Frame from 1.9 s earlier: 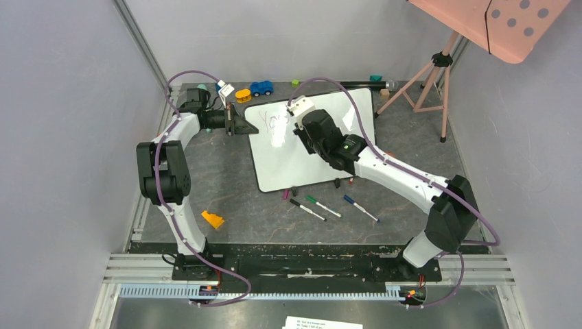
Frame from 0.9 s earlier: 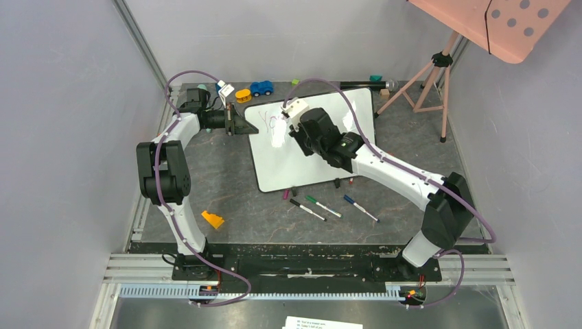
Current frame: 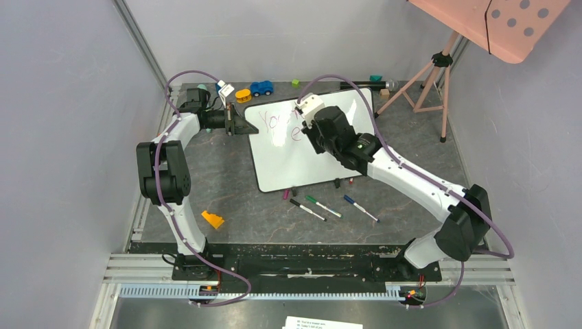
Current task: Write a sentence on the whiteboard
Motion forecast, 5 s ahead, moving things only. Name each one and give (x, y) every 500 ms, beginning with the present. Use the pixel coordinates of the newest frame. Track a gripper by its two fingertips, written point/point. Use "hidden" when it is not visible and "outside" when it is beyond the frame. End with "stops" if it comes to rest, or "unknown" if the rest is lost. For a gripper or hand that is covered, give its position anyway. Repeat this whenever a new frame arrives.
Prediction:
pink marker: (306, 126) (306, 123) (305, 124) (307, 128) (310, 134) (312, 129) (314, 125) (316, 123) (320, 122) (322, 119) (321, 116)
robot's right gripper: (313, 135)/(314, 134) (313, 132)/(314, 132) (313, 133)/(314, 132) (315, 137)/(316, 136) (317, 143)/(318, 142) (315, 132)/(316, 132) (317, 128)/(318, 127) (324, 135)/(324, 135) (327, 136)/(328, 136) (330, 127)/(331, 127) (328, 127)/(329, 126)

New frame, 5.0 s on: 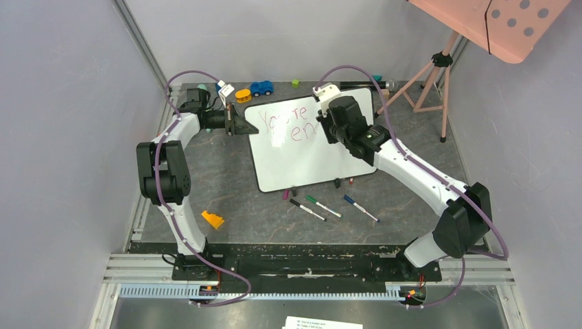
pink marker: (321, 115) (324, 125) (326, 122) (330, 117) (335, 113) (335, 112) (335, 112) (336, 116) (338, 119) (340, 116) (342, 113)
robot's right gripper: (328, 127)/(329, 126) (331, 137)/(332, 137) (335, 133)/(336, 132) (329, 127)/(330, 127) (333, 126)/(334, 126) (337, 123)/(338, 123) (337, 125)/(338, 124) (338, 130)/(339, 130) (342, 132)/(343, 131) (344, 126)/(345, 125) (344, 125)/(345, 125)

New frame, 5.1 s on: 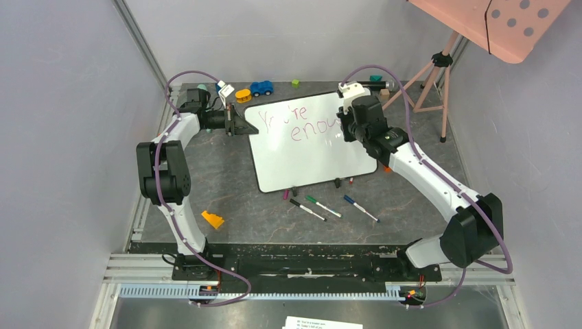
pink marker: (342, 113) (344, 117) (348, 117) (352, 112) (351, 111) (350, 115) (352, 115) (351, 111) (354, 121) (351, 127) (352, 112)
robot's right gripper: (345, 126)/(346, 125) (346, 130)/(347, 130) (349, 131)/(350, 130) (353, 124)/(354, 124) (352, 123)/(353, 122) (349, 128)/(350, 128) (353, 129)/(354, 129) (352, 123)/(353, 123) (355, 134)/(356, 134) (349, 141)/(350, 141) (350, 119)/(351, 119)

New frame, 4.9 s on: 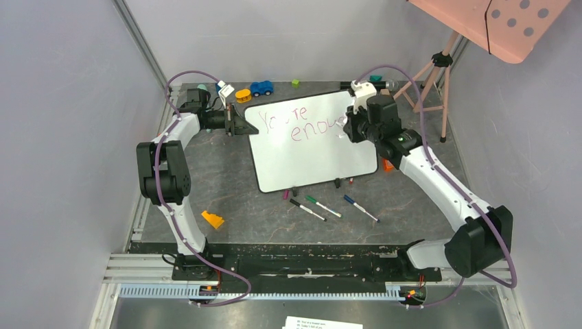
pink marker: (349, 116) (358, 100) (357, 100) (357, 107) (358, 115) (358, 111) (360, 105) (361, 112) (366, 121) (361, 131) (347, 139)
robot's right gripper: (347, 127)/(348, 127) (356, 112)/(357, 112) (355, 114)/(356, 114) (355, 114)/(356, 114) (357, 128)/(358, 127) (356, 127)/(357, 127) (359, 118)/(360, 118) (360, 125)/(361, 125) (361, 128)/(362, 128) (345, 143)/(346, 143) (335, 150)/(336, 150)

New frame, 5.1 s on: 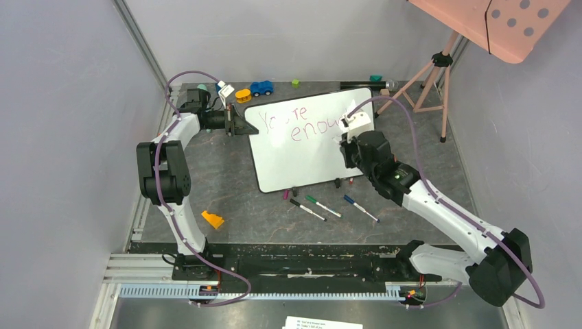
pink marker: (345, 141) (365, 122) (365, 117) (365, 117) (365, 119) (360, 127) (319, 158) (299, 165) (293, 162) (288, 161) (283, 161)
robot's right gripper: (343, 147)/(344, 146) (367, 129)/(368, 129) (363, 129)/(364, 128) (363, 128)/(364, 128) (361, 132)/(362, 131) (359, 130)/(360, 130) (316, 160)/(317, 159) (304, 172)/(305, 171) (300, 164)/(301, 164) (292, 165)/(293, 165) (292, 166)/(293, 166)

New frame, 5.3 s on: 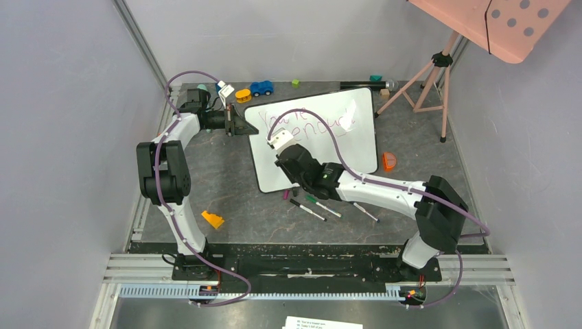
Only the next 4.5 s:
pink marker: (279, 161) (276, 165) (278, 167) (281, 166) (283, 165) (285, 161) (285, 151) (284, 148) (290, 159) (292, 155)

